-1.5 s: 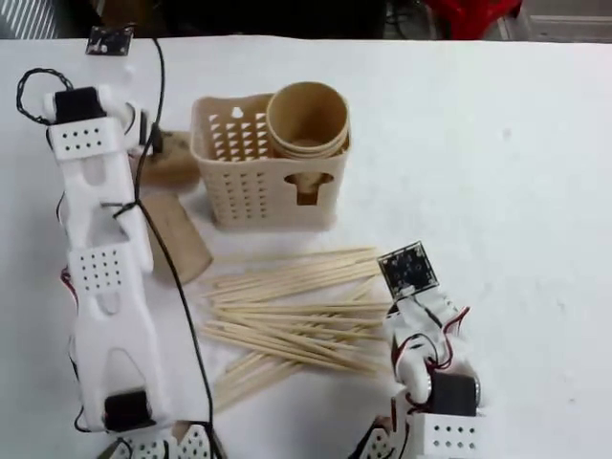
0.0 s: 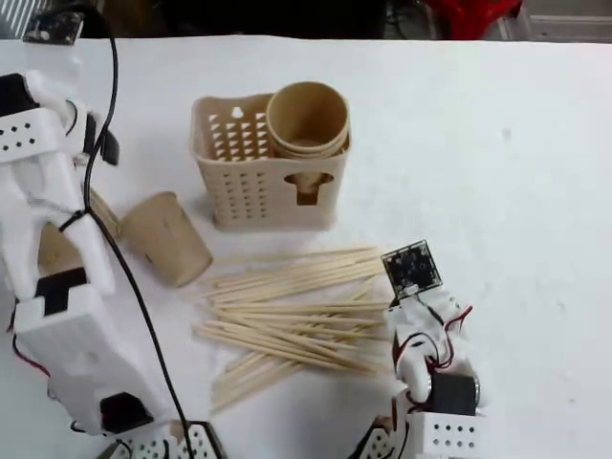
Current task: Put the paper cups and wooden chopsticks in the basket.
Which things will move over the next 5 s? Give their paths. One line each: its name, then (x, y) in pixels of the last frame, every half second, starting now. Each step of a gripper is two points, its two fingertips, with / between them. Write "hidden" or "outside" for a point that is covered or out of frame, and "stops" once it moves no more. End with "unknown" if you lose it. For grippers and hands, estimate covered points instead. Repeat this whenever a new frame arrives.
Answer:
brown paper cup: (76, 232) (57, 236) (38, 239) (18, 254) (10, 200) (120, 142) (318, 112) (314, 122) (320, 112) (307, 119) (307, 119)
left gripper: (78, 174)/(115, 164) (46, 203)/(72, 194) (13, 232)/(29, 224) (0, 255)/(0, 248) (0, 201)/(0, 197) (103, 150)/(107, 150) (274, 128)/(285, 132) (269, 137)/(282, 141) (268, 120)/(283, 124) (254, 111)/(274, 115) (149, 127)/(176, 126)

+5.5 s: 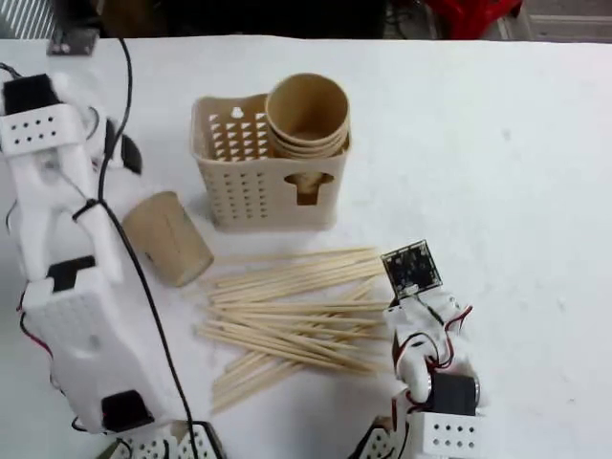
brown paper cup: (167, 239) (167, 240) (176, 244) (187, 249) (201, 255) (213, 258) (212, 259) (196, 238) (179, 177) (214, 147) (263, 125)
left gripper: (103, 180)/(139, 173) (106, 210)/(137, 203) (123, 222)/(152, 219) (144, 228)/(170, 233) (165, 239)/(194, 248) (180, 252)/(206, 261) (179, 259)/(192, 265) (163, 236)/(173, 240) (139, 184)/(151, 187) (173, 157)/(185, 160) (221, 136)/(234, 139)

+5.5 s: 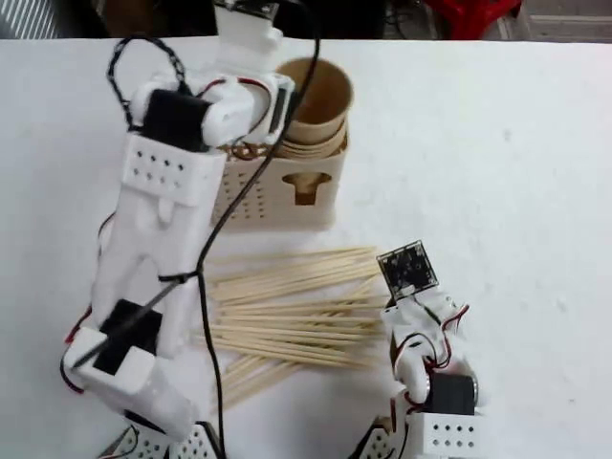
brown paper cup: (313, 103) (306, 114) (304, 121) stops
wooden chopstick: (304, 309) (304, 309) (304, 309) (304, 309) (304, 309) (304, 309) (304, 309) (304, 309) (309, 308) (308, 297) (303, 282)
left gripper: (269, 115)/(282, 119) (265, 126)/(278, 130) (255, 130)/(272, 134) (223, 124)/(244, 127) (131, 134)/(156, 131) (138, 189)/(162, 184) (145, 196)/(167, 190) (151, 204)/(172, 197) stops
right gripper: (388, 310)/(400, 303) (388, 310)/(400, 303) (388, 310)/(400, 303) (388, 310)/(400, 303) (388, 311)/(400, 304) (385, 314)/(397, 303) (368, 313)/(382, 295) (352, 311)/(367, 287) (309, 321)/(313, 292) (296, 304)/(298, 290) (292, 285)/(296, 276)

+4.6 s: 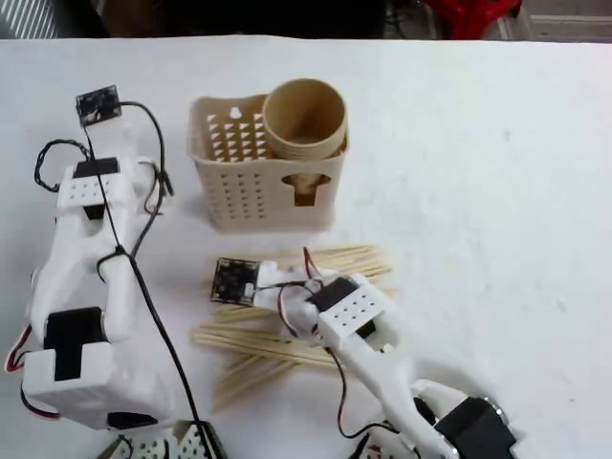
wooden chopstick: (308, 295) (301, 278) (247, 142) (213, 73) (212, 94) (219, 128) (223, 141) stops
right gripper: (295, 299)/(297, 290) (292, 281)/(295, 273) (246, 155)/(256, 147) (201, 66)/(212, 61) (191, 59)/(208, 52) (233, 134)/(253, 121) (280, 250)/(291, 230) (299, 306)/(304, 282) (304, 314)/(307, 288) (301, 311)/(304, 293) (301, 303)/(303, 292)

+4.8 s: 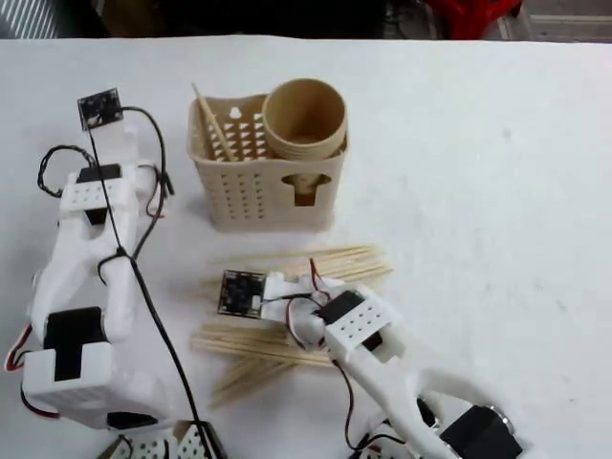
right gripper: (299, 308)/(301, 296) (303, 296)/(305, 286) (302, 300)/(307, 279) (299, 307)/(304, 283) (296, 314)/(300, 287) (294, 316)/(298, 289) (294, 312)/(298, 291) (295, 307)/(298, 292) (295, 304)/(298, 293) (297, 302)/(300, 290) (304, 295)/(310, 276)

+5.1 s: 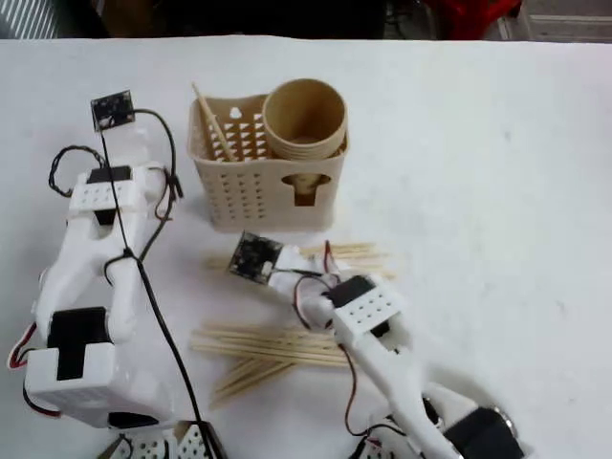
pile of wooden chopsticks: (295, 314) (296, 312) (296, 312) (296, 312) (296, 311) (296, 310) (296, 310) (296, 288) (295, 283) stops
right gripper: (305, 294)/(312, 273) (310, 299)/(316, 277) (310, 328)/(311, 293) (310, 356)/(306, 308) (306, 354)/(302, 313) (302, 352)/(298, 318) (298, 350)/(294, 323) (290, 296)/(291, 274) (290, 278)/(293, 260) (295, 271)/(300, 256) (294, 263)/(299, 250)

